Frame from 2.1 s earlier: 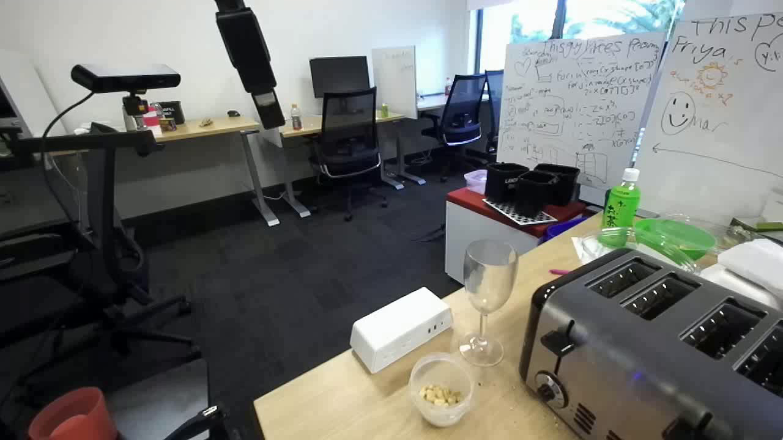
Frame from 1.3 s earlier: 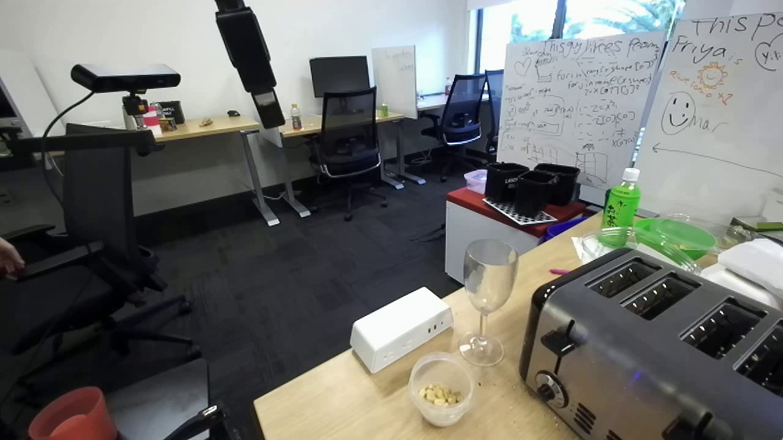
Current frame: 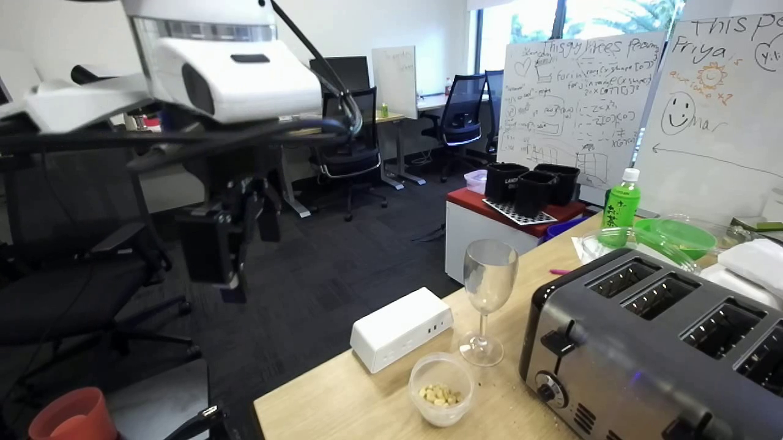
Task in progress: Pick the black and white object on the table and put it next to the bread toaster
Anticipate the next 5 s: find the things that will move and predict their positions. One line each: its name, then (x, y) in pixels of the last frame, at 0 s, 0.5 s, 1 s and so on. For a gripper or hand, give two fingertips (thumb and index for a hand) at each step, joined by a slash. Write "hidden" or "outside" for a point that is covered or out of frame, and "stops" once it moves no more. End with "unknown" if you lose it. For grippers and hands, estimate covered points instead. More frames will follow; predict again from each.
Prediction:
gripper: (241, 297)/(269, 241) (238, 308)/(270, 250) (272, 361)/(316, 295) (296, 434)/(352, 371) outside/(350, 427) outside outside outside outside outside (457, 394)/(462, 384)

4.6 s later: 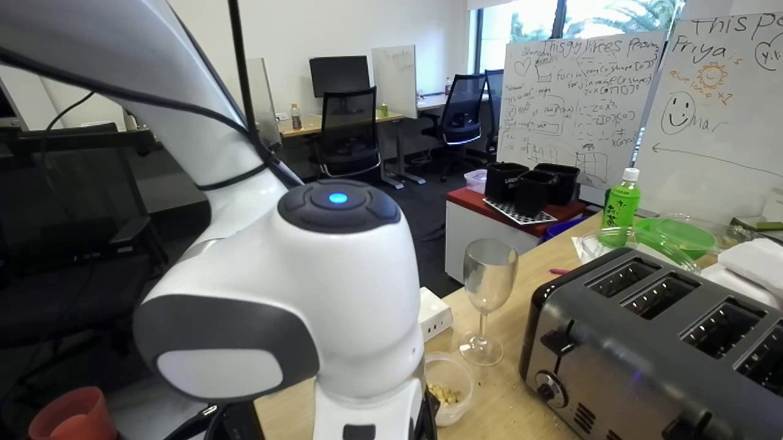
small black and white stick: hidden (482, 332) (423, 171) (405, 125) (403, 122) (446, 90) (505, 104) (536, 140) (532, 188) (527, 236) (529, 246)
white VR controller: hidden hidden hidden hidden hidden (59, 187) (103, 204) (135, 224) (142, 243) (148, 263) (146, 267)
human hand: outside outside outside outside outside (60, 182)/(92, 187) (103, 200)/(131, 205) (136, 220)/(159, 227) (143, 239)/(164, 246) (150, 258)/(169, 265) (149, 260)/(167, 267)
gripper: outside (465, 351)/(469, 341) (410, 136)/(411, 129) (401, 125)/(401, 118) (399, 124)/(400, 117) (438, 90)/(437, 84) (509, 105)/(506, 100) (538, 150)/(535, 146) (541, 211)/(538, 207) (526, 238)/(523, 235) (540, 249)/(536, 246)

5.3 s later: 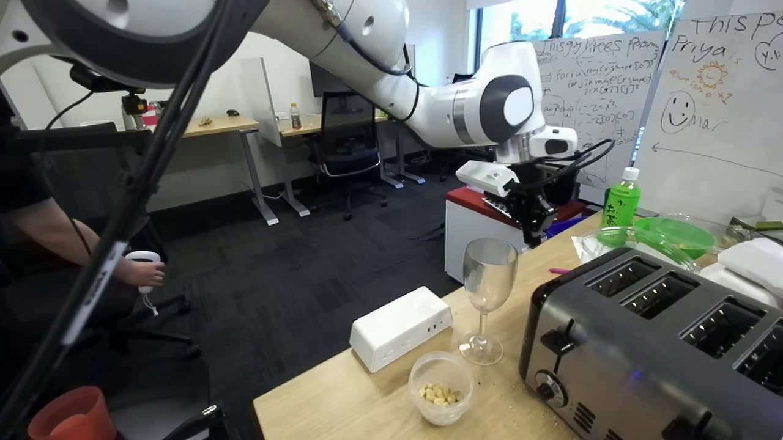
small black and white stick: (532, 244) (535, 258) (529, 271) (532, 274) (540, 269) (535, 275) (513, 301) (517, 314) stops
white VR controller: (143, 268) (140, 275) (135, 279) (133, 276) (131, 275) (130, 279) (132, 281) (131, 270) (77, 208) hidden hidden
human hand: (146, 259)/(164, 265) (144, 268)/(159, 275) (137, 271)/(154, 276) (136, 269)/(155, 273) (135, 268)/(154, 274) (134, 273)/(152, 280) (136, 277)/(153, 284) (135, 266)/(156, 272) (80, 205)/(109, 208) outside outside
gripper: (536, 246)/(532, 243) (539, 260)/(534, 259) (531, 273)/(526, 272) (531, 278)/(520, 275) (544, 267)/(513, 262) (544, 272)/(507, 266) (517, 290)/(484, 278) (509, 289)/(477, 275) (509, 289)/(477, 275) (508, 285)/(477, 271) (499, 253)/(468, 241)

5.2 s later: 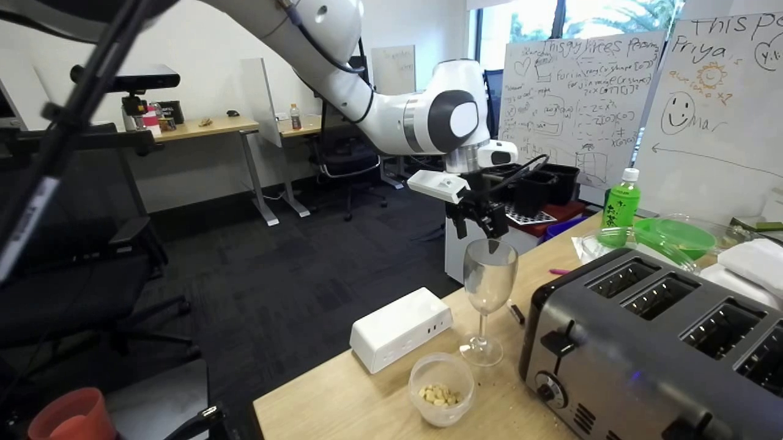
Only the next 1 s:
gripper: (494, 251)/(463, 238) (462, 252)/(430, 237) (432, 251)/(399, 235)

